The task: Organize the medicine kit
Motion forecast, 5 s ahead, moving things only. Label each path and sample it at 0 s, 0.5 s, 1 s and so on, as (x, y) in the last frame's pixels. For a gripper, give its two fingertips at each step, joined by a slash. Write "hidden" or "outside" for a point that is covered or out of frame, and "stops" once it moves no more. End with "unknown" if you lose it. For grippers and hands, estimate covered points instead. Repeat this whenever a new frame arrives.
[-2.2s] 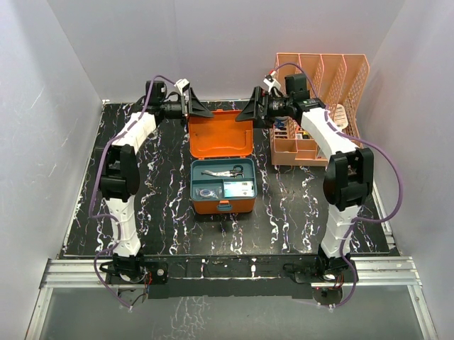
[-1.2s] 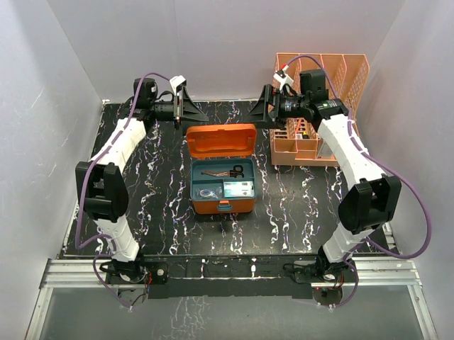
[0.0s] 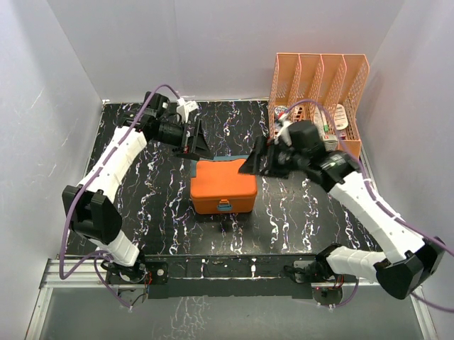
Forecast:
robot's left gripper: (200, 159)/(214, 157) (196, 147)/(213, 151) (199, 140)/(216, 144) (201, 139)/(217, 143) (202, 140)/(219, 145) (204, 141)/(220, 145) (209, 141)/(225, 146) stops
robot's right gripper: (239, 170)/(259, 173) (221, 200)/(234, 200) (223, 215)/(234, 216) (218, 208)/(230, 209) (217, 196)/(230, 198) (223, 188)/(240, 192) (233, 199)/(240, 203) (225, 205)/(228, 206) (229, 204)/(232, 205) (226, 210)/(229, 211) (225, 211)/(227, 211)

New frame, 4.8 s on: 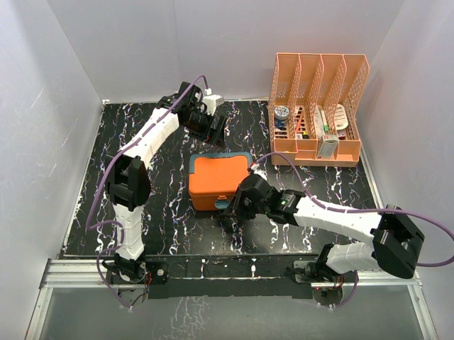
robot's right gripper: (224, 212)/(227, 212) (227, 210)/(229, 211) (231, 217)/(232, 218) (229, 209)/(231, 209) (234, 203)/(235, 204) (227, 201)/(228, 202) stops

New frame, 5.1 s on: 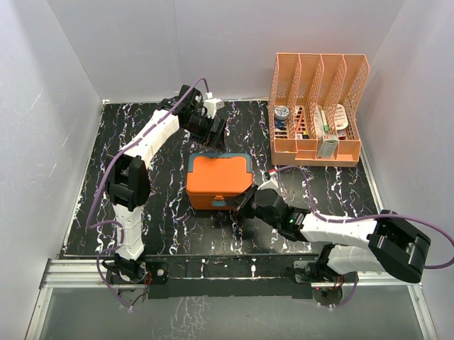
orange medicine box: (219, 181) (218, 181) (217, 182) (216, 182) (216, 182) (216, 182) (215, 189) (216, 191) stops
robot's left gripper: (210, 146)/(225, 151) (209, 146)/(225, 152) (209, 147)/(225, 152) (209, 148)/(224, 154) (208, 148)/(224, 153) (207, 148)/(223, 153) (205, 155)/(221, 160) (202, 156)/(218, 162) stops
robot's right gripper: (226, 200)/(226, 201) (221, 206)/(222, 206) (221, 206)/(222, 207) (220, 205)/(221, 206) (220, 206)/(221, 206) (221, 206)/(222, 207) (232, 210)/(233, 210) (243, 205)/(243, 206) (248, 199)/(249, 199) (258, 197)/(264, 203) (242, 204)/(250, 213)

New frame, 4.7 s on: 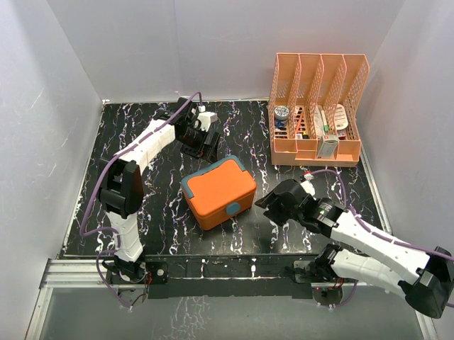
robot's right gripper: (257, 203)/(265, 212) (238, 206)/(245, 215) (243, 203)/(249, 213) (235, 209)/(242, 219) (231, 205)/(236, 214) (231, 206)/(236, 215) (231, 209)/(234, 215) (231, 210)/(233, 214) (230, 209)/(231, 213) (228, 207)/(229, 211) (226, 205)/(228, 210)

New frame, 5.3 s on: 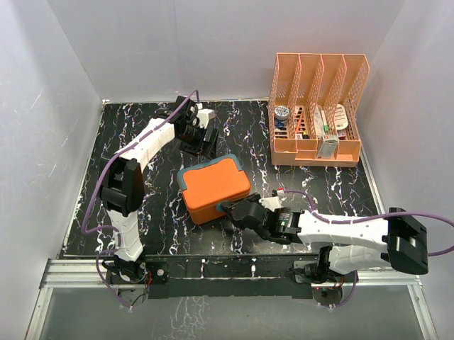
orange medicine box: (214, 189) (211, 186) (210, 184) (208, 182) (206, 181) stops
robot's left gripper: (199, 155)/(216, 160) (199, 153)/(216, 158) (199, 150)/(217, 155) (200, 147)/(218, 152) (200, 148)/(218, 152) (200, 147)/(218, 151) (200, 147)/(218, 151) (199, 146)/(217, 150) (194, 141)/(213, 145) (171, 121)/(192, 124) (151, 150)/(173, 156)
robot's right gripper: (225, 205)/(227, 210) (221, 203)/(223, 208) (214, 201)/(216, 206) (209, 197)/(211, 203) (209, 197)/(211, 202) (208, 197)/(209, 201) (206, 197)/(208, 200) (219, 196)/(220, 198) (247, 193)/(249, 195) (253, 189)/(255, 191) (254, 182)/(256, 184)

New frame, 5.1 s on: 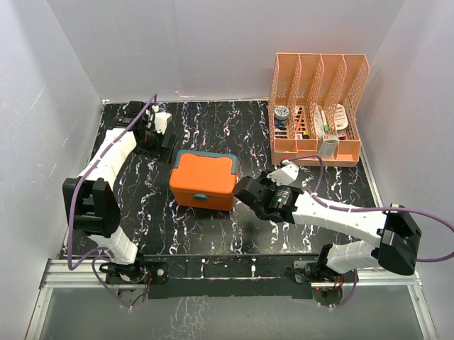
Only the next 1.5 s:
robot's left gripper: (149, 156)/(170, 163) (151, 169)/(171, 176) (158, 175)/(178, 181) (151, 155)/(174, 160)
robot's right gripper: (253, 182)/(256, 184) (253, 182)/(255, 184) (253, 182)/(255, 184) (258, 173)/(274, 186)

